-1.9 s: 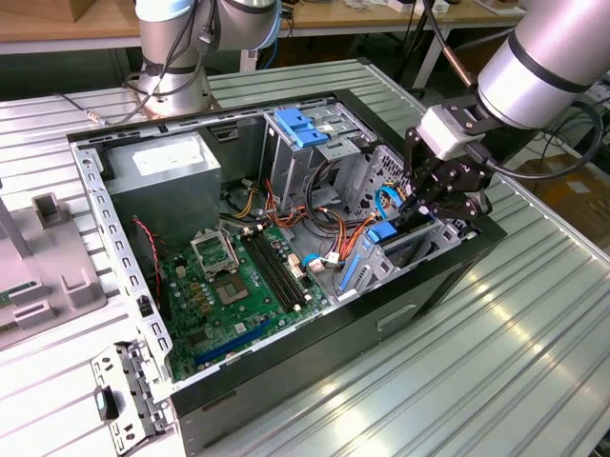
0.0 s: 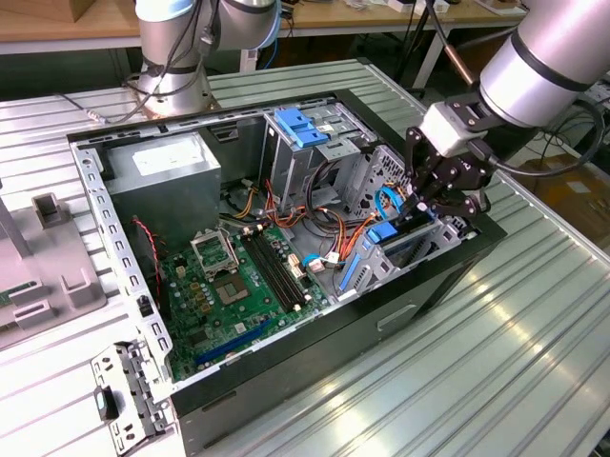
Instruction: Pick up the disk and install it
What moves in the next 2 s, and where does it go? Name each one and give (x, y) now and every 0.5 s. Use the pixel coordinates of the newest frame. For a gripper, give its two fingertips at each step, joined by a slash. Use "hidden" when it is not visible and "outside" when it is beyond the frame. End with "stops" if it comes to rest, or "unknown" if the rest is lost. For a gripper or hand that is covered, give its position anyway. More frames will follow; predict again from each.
gripper: (412, 205)/(412, 206) (409, 209)/(410, 210) (417, 202)/(417, 202) (423, 195)/(424, 195) (424, 193)/(424, 193)

